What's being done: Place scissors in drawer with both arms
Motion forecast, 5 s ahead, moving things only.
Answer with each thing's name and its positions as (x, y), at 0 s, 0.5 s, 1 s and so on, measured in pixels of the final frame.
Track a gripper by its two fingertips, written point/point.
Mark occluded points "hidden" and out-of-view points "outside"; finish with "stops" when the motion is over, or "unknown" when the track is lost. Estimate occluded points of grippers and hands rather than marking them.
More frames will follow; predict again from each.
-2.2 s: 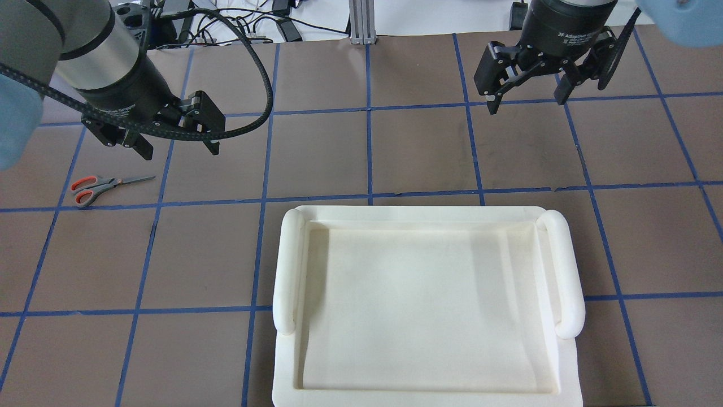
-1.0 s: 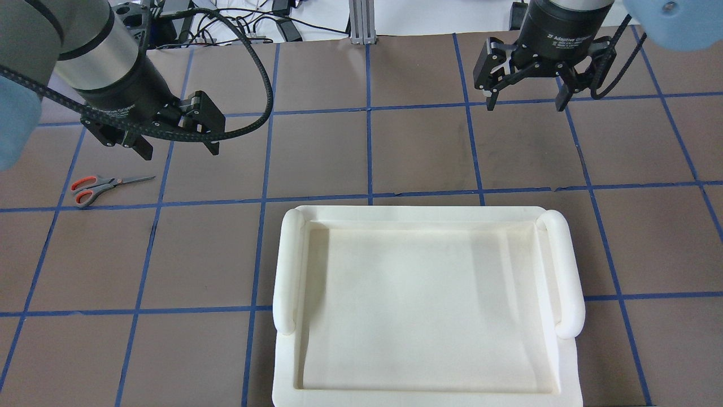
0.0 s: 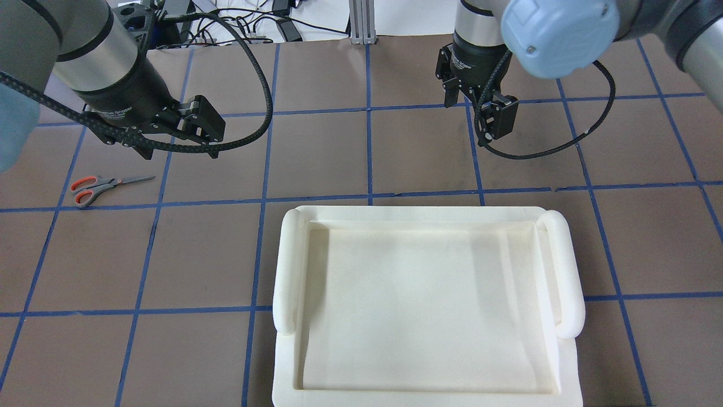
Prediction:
robot's left gripper: (155, 155)/(215, 153) (170, 147)/(229, 142) (159, 115)/(217, 111) (140, 98)/(199, 97) (169, 130)/(223, 129) (151, 138)/(203, 140) (89, 133)/(123, 158) (88, 127)/(87, 165) (81, 139)/(68, 174) (91, 153)/(81, 185) (100, 154)/(93, 187)
robot's right gripper: (453, 106)/(485, 142) (412, 130)/(430, 166) (394, 146)/(402, 182) (392, 164)/(396, 198) (397, 177)/(401, 210) (401, 189)/(405, 220) (403, 196)/(407, 227) (403, 201)/(408, 232) stops

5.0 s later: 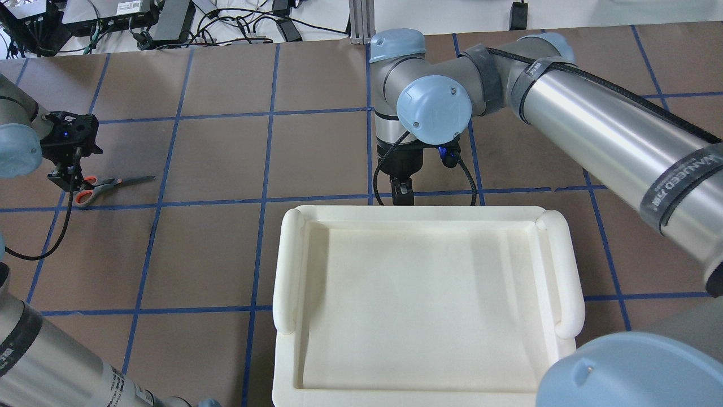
orange-handled scissors: (106, 187) (106, 187) (106, 187) (106, 187) (106, 187) (99, 180) (89, 167) (86, 155) (132, 148) (177, 152) (198, 154)
wooden drawer with white handle: hidden hidden hidden hidden (407, 239) (406, 232) (405, 226) (403, 220) (404, 215) (404, 211) (405, 206)
robot's left gripper: (100, 154)/(92, 187) (109, 159)/(103, 190) (114, 164)/(107, 194) (116, 170)/(109, 195) (115, 178)/(112, 189) (107, 172)/(104, 183) (92, 159)/(88, 171) (94, 148)/(90, 160) (150, 139)/(146, 153) (202, 146)/(200, 160) (211, 146)/(209, 161)
robot's right gripper: (401, 204)/(405, 233) (396, 191)/(401, 221) (392, 177)/(398, 209) (392, 161)/(400, 193) (396, 153)/(405, 185) (395, 146)/(404, 177) (394, 141)/(403, 172) (391, 136)/(400, 167) (392, 129)/(401, 160) (393, 127)/(402, 157) (393, 123)/(402, 153)

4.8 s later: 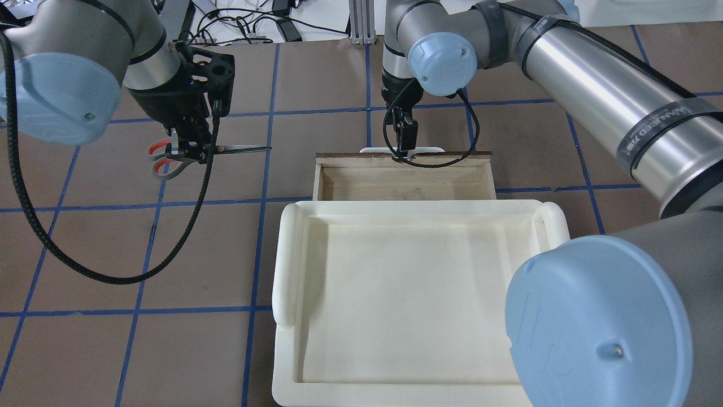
orange-handled scissors: (198, 155) (198, 154) (203, 154) (216, 156) (216, 151) (241, 153) (285, 157) (334, 161) (368, 171) (380, 180) (385, 187)
robot's left gripper: (210, 147)/(208, 162) (210, 145)/(208, 160) (219, 147)/(217, 161) (230, 148)/(227, 163) (228, 142)/(225, 158) (258, 145)/(257, 160) (316, 156)/(316, 172) (344, 155)/(345, 170) (372, 160)/(373, 175) (383, 173)/(385, 187) (389, 183)/(390, 197)
robot's right gripper: (393, 125)/(402, 155) (394, 120)/(404, 150) (395, 114)/(405, 143) (395, 112)/(404, 141) (396, 101)/(408, 132) (415, 77)/(451, 103) (459, 57)/(512, 67) (474, 62)/(532, 66) (478, 68)/(536, 69) (481, 70)/(541, 70) (485, 78)/(545, 78)

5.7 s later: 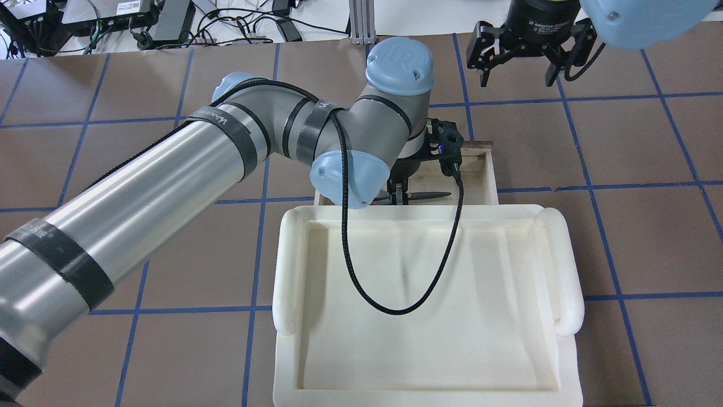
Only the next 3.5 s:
robot's left gripper: (395, 189)/(397, 205) (397, 178)/(399, 207) (386, 153)/(400, 194) (319, 120)/(354, 157) (207, 111)/(257, 125) (143, 113)/(199, 112) (155, 131)/(214, 126) (159, 140)/(218, 135)
robot's right gripper: (485, 82)/(546, 81) (485, 82)/(545, 81) (484, 80)/(544, 80) (478, 86)/(539, 83) (471, 96)/(531, 94) (474, 101)/(534, 98) (477, 109)/(537, 106) (477, 110)/(538, 107)

